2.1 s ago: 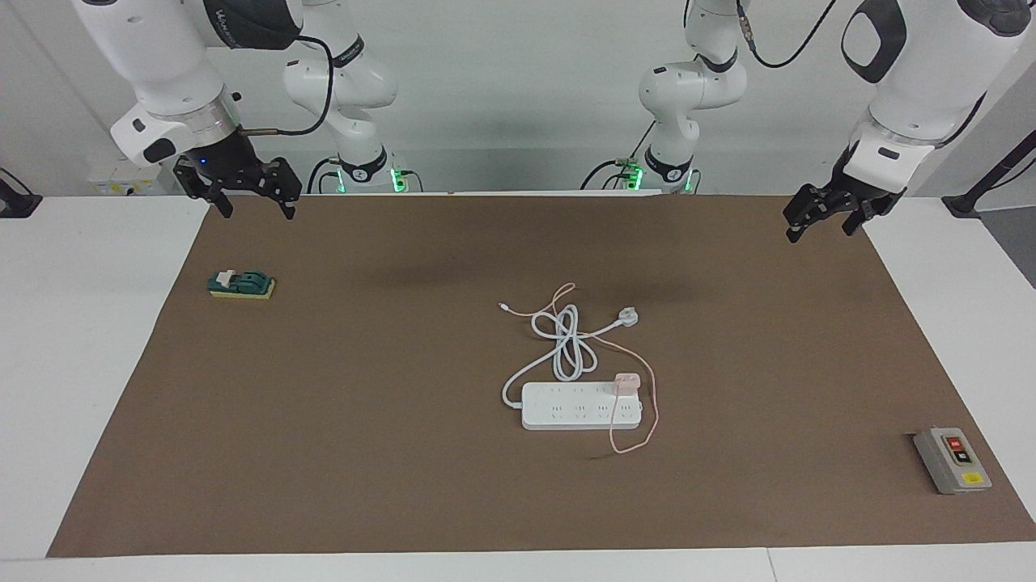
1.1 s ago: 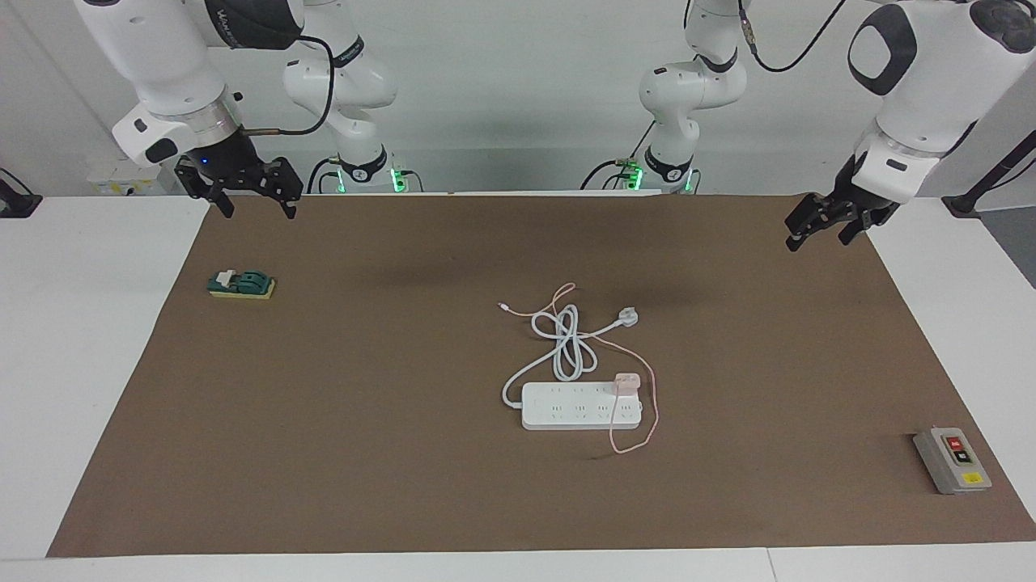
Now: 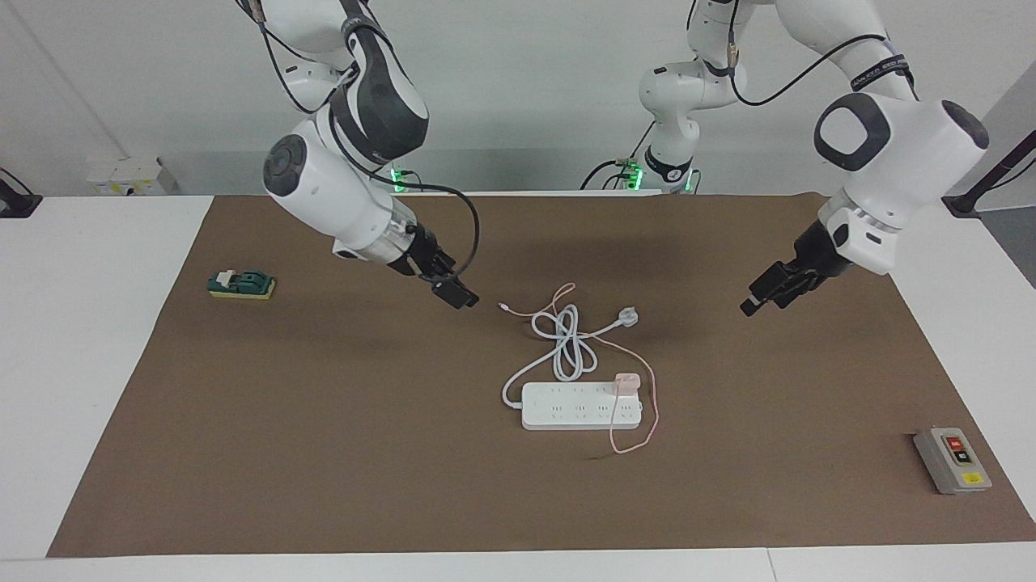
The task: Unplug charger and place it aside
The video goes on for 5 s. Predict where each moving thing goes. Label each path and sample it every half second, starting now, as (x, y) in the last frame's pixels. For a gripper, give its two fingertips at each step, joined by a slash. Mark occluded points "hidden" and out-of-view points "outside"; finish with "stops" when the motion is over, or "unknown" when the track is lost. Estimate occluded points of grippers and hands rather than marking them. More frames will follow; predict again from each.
pink charger with cable: (626, 382) (626, 382) (626, 382) (626, 382) (626, 382) (626, 382) (626, 382) (626, 382) (658, 370) (713, 349) (806, 324)
robot's left gripper: (761, 310)/(787, 303) (766, 303)/(788, 297) (738, 301)/(764, 286) (718, 334)/(716, 297) (665, 412)/(650, 366) (639, 410)/(627, 369) (626, 396)/(620, 376) (628, 396)/(623, 380) (627, 394)/(624, 380) (697, 364)/(693, 350) (835, 331)/(834, 317)
robot's right gripper: (462, 271)/(480, 306) (521, 326)/(528, 369) (528, 363)/(535, 408) (534, 379)/(542, 425) (546, 379)/(556, 423) (534, 382)/(543, 427) stops

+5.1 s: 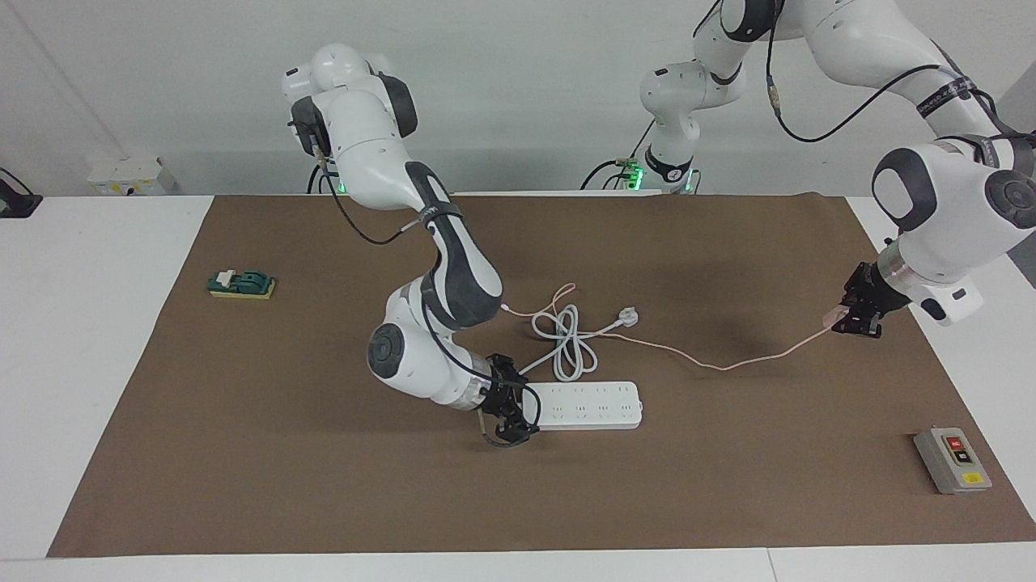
pink charger with cable: (837, 317) (796, 340) (790, 346) (783, 352) (777, 359) stops
robot's left gripper: (838, 328)/(839, 315) (813, 337)/(819, 298) (829, 299)/(856, 268) (815, 220)/(864, 206) (771, 230)/(822, 225) (782, 221)/(835, 216) (795, 225)/(847, 221) (790, 227)/(842, 223) stops
robot's right gripper: (525, 386)/(534, 430) (449, 334)/(469, 375) (351, 304)/(391, 327) (351, 304)/(391, 327) (329, 303)/(374, 320) (325, 304)/(371, 320) (325, 304)/(371, 320) (312, 305)/(362, 318) (310, 305)/(361, 318) (310, 305)/(361, 318) (295, 306)/(350, 314)

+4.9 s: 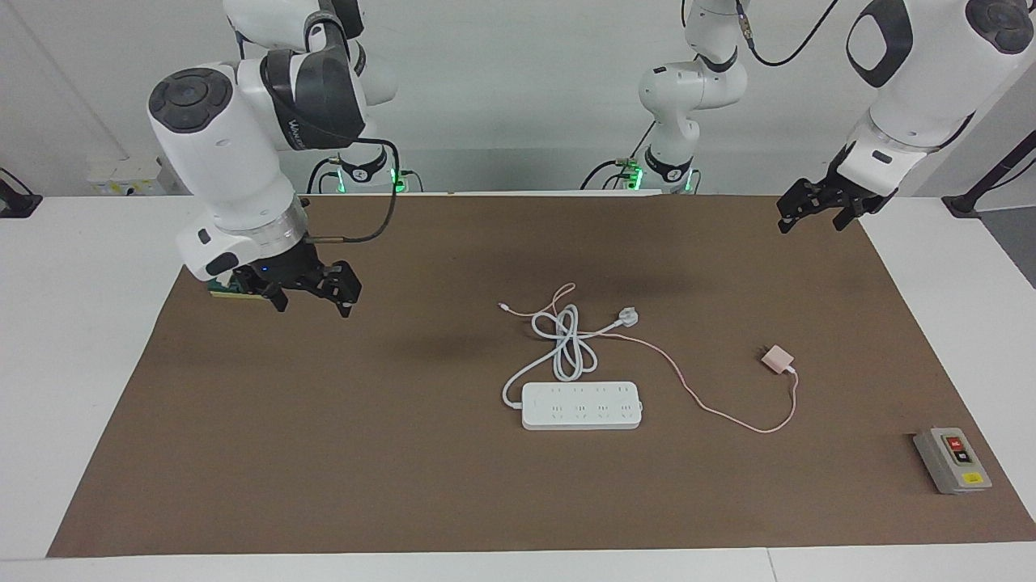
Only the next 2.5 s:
robot's right gripper: (296, 306)/(352, 315) (295, 306)/(350, 314) (294, 306)/(350, 314) (239, 280)/(304, 278) (222, 242)/(288, 238) (232, 221)/(294, 216)

